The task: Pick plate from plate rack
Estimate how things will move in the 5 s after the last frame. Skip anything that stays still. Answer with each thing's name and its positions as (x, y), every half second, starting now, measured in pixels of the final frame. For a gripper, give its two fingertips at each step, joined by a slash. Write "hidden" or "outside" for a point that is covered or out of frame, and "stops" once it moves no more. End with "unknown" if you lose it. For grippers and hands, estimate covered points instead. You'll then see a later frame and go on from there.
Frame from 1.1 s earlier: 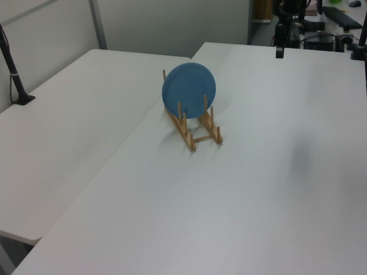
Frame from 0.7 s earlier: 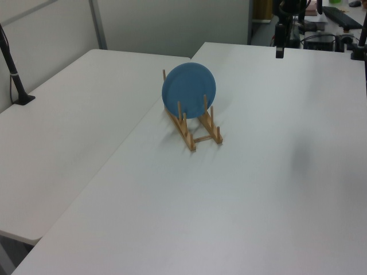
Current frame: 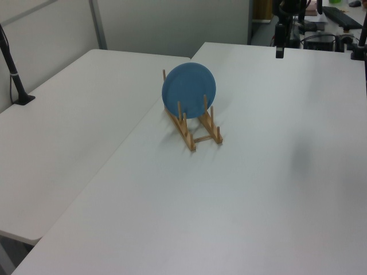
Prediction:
blue plate: (189, 91) (189, 91) (189, 91) (189, 91) (189, 91) (189, 90) (189, 90) (189, 90) (189, 89) (188, 87) (184, 74)
gripper: (285, 46)/(280, 58) (285, 47)/(279, 59) (265, 47)/(258, 58) (226, 47)/(220, 63) (209, 61)/(203, 73) (204, 65)/(203, 68) (203, 62)/(203, 64) (205, 60)/(201, 70) (204, 64)/(203, 67) (204, 65)/(203, 66) (201, 48)/(201, 49)

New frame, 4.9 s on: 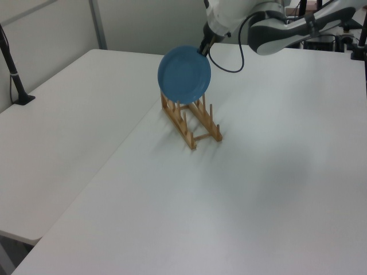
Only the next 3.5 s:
blue plate: (184, 75) (185, 63) (183, 61) (216, 94) (271, 116) (293, 136) (292, 142) (292, 142)
gripper: (201, 50)/(200, 51) (204, 37)/(203, 38) (203, 42)/(203, 42) (225, 73)/(224, 73) (261, 97)/(262, 97) (273, 121)/(274, 122) (269, 123)/(273, 125) (257, 100)/(267, 109)

